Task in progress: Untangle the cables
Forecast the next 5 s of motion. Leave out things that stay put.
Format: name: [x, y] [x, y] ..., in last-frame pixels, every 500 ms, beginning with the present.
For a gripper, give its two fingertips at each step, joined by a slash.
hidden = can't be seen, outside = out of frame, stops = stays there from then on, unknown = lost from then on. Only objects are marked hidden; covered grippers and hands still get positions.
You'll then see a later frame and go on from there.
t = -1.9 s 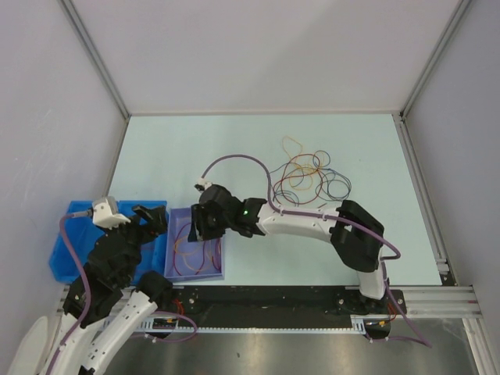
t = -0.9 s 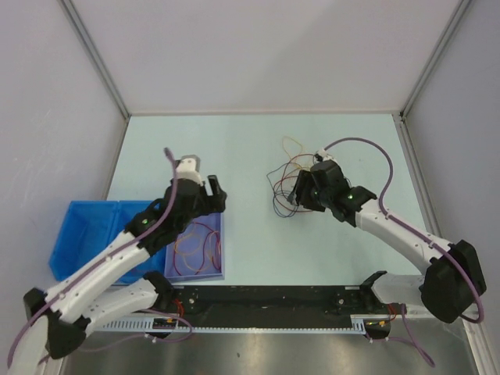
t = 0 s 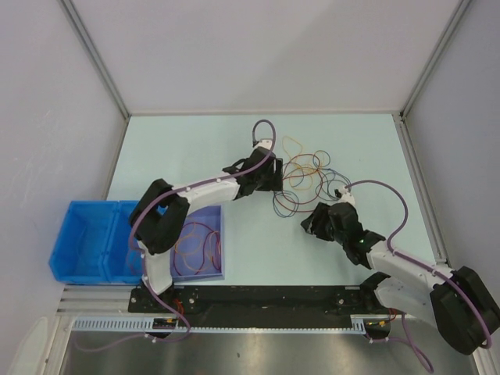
thin dark blue cable: [284, 195] [284, 195] [284, 195] [285, 173] [279, 147] [272, 156] [267, 161] [224, 156] [166, 154] hidden hidden
robot's left gripper: [263, 182]/[281, 183] [263, 185]/[277, 184] [270, 182]/[275, 182] [275, 173]/[275, 173] [282, 97]/[282, 97] [272, 143]/[272, 143] [258, 124]/[258, 124] [223, 129]/[223, 129] [137, 116]/[137, 116] [71, 142]/[71, 142] [40, 176]/[40, 176]

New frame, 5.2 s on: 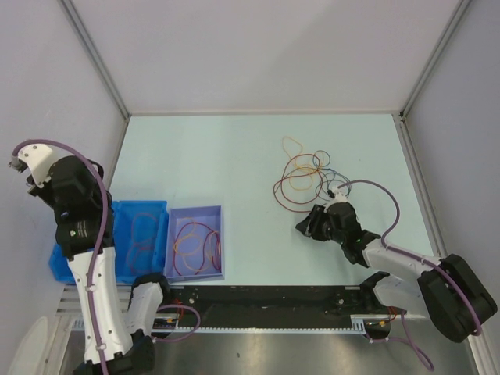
red cable: [300, 180] [300, 180] [300, 180] [300, 180] [300, 180] [300, 180] [300, 180] [300, 180] [300, 180] [296, 183] [284, 186]
robot's left gripper: [43, 189]/[43, 189] [50, 197]/[50, 197] [45, 212]/[62, 187] [72, 187]/[98, 163] [157, 158]/[184, 152] [227, 173]/[253, 178] [263, 181]/[287, 188] [276, 182]/[294, 189] [274, 181]/[289, 187] [275, 186]/[275, 186] [270, 159]/[270, 159]
robot's right gripper: [297, 226]/[305, 227] [296, 226]/[304, 228] [296, 226]/[304, 228] [296, 226]/[304, 228] [294, 222]/[307, 225] [310, 200]/[329, 208] [319, 204]/[338, 215] [309, 213]/[329, 223] [303, 220]/[322, 228] stops

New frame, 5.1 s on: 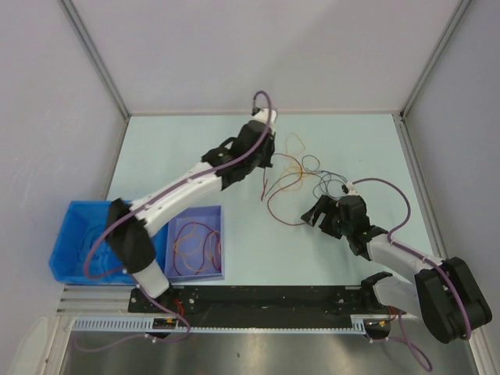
red cable: [282, 186] [276, 190] [274, 191] [274, 191] [274, 191] [275, 191] [284, 175] [291, 156] [289, 155] [283, 161] [279, 163]
robot's left gripper: [268, 153]/[268, 153] [258, 176]/[265, 177] [261, 190]/[274, 195] [265, 199]/[278, 205] [263, 196]/[274, 202] [268, 199]/[268, 199] [283, 165]/[283, 165] [271, 114]/[271, 114] [270, 109]/[270, 109] [264, 123]/[264, 123] [259, 123]/[259, 123]
robot's right gripper: [303, 217]/[320, 225] [303, 216]/[320, 225] [303, 216]/[320, 225] [303, 216]/[320, 225] [303, 216]/[320, 224] [303, 215]/[319, 224] [303, 215]/[319, 224] [303, 215]/[319, 224] [305, 215]/[321, 220] [304, 195]/[322, 195] [294, 185]/[311, 182]

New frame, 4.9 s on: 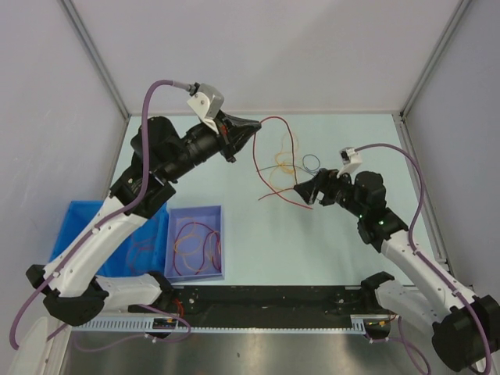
red cable: [280, 163] [279, 162] [282, 153] [285, 161] [302, 189] [313, 209] [312, 210] [312, 210] [310, 207] [307, 195] [306, 151]
orange cable: [284, 163] [284, 163] [287, 160] [291, 162] [288, 169] [287, 174] stops
robot's left gripper: [259, 123]/[259, 123] [257, 122]/[257, 122] [248, 135]/[248, 135] [256, 172]/[256, 172] [272, 188]/[272, 188] [263, 192]/[263, 192] [267, 190]/[267, 190] [270, 190]/[270, 190] [271, 192]/[271, 192] [261, 192]/[273, 200] [237, 179]/[260, 196]
robot's right gripper: [295, 186]/[312, 184] [295, 179]/[297, 178] [302, 142]/[302, 142] [310, 100]/[310, 100] [301, 98]/[301, 98] [330, 150]/[348, 165] [324, 170]/[337, 190] [320, 166]/[329, 185] [320, 173]/[320, 173] [321, 138]/[321, 138] [300, 99]/[300, 99]

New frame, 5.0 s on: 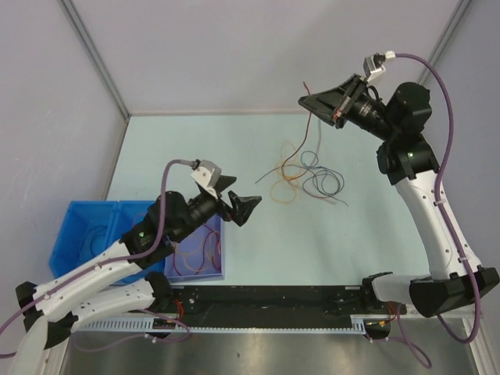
red cable: [306, 148] [250, 165] [236, 171] [252, 185] [260, 205] [261, 205] [260, 205] [257, 205] [255, 205] [251, 207] [263, 191]
robot's left gripper: [237, 179]/[260, 196] [223, 179]/[245, 197] [200, 174]/[224, 193] [174, 147]/[205, 170] [196, 140]/[226, 170] [236, 149]/[250, 185] [251, 164]/[259, 201] [268, 161]/[284, 187] [266, 158]/[275, 165] [256, 158]/[277, 174] [265, 162]/[269, 165]
robot's right gripper: [300, 99]/[300, 99] [250, 103]/[250, 103] [218, 123]/[218, 123] [235, 144]/[235, 144] [249, 169]/[249, 169] [252, 172]/[252, 172] [249, 158]/[249, 158] [231, 154]/[231, 154] [234, 147]/[234, 147] [243, 139]/[243, 139] [248, 136]/[248, 136]

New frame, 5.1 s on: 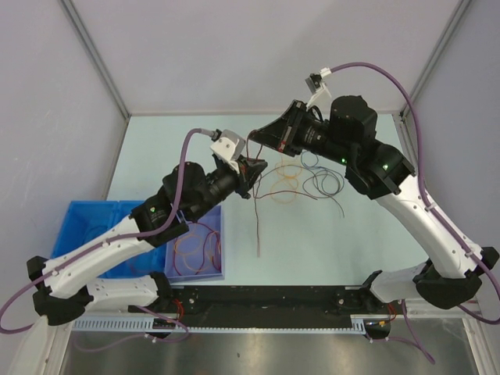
red cable: [266, 187] [254, 186] [214, 180] [188, 195] [185, 215] [191, 227] [194, 235] [194, 239] stops
robot's left gripper: [266, 162]/[266, 162] [253, 159]/[253, 159] [207, 144]/[207, 144] [179, 161]/[179, 161] [172, 178]/[172, 178] [185, 187]/[185, 187] [193, 199]/[193, 199] [198, 214]/[198, 214] [204, 234]/[204, 234] [202, 235]/[216, 231] [199, 223]/[209, 220]
robot's right gripper: [251, 135]/[251, 135] [251, 132]/[264, 137] [296, 114]/[309, 122] [288, 127]/[302, 136] [285, 134]/[299, 142] [283, 137]/[297, 145] [283, 141]/[297, 149] [282, 144]/[297, 152] [282, 147]/[296, 155] stops

